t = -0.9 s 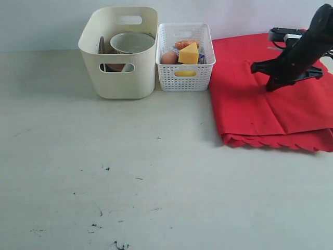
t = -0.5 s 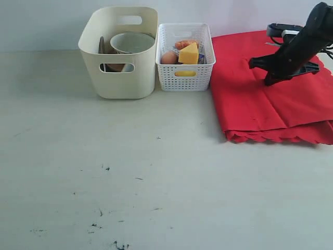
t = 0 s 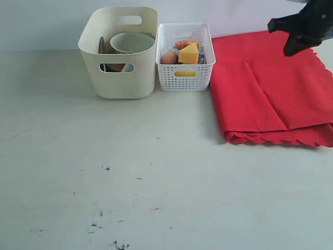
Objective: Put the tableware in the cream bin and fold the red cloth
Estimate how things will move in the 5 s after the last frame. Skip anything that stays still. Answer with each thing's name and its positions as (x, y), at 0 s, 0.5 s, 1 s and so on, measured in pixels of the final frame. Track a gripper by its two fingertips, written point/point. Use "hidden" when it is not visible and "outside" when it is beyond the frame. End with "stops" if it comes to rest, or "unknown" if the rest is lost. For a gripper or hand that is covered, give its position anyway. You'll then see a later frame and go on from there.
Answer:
robot's right gripper: (286, 54)/(286, 54) outside outside outside outside outside stops

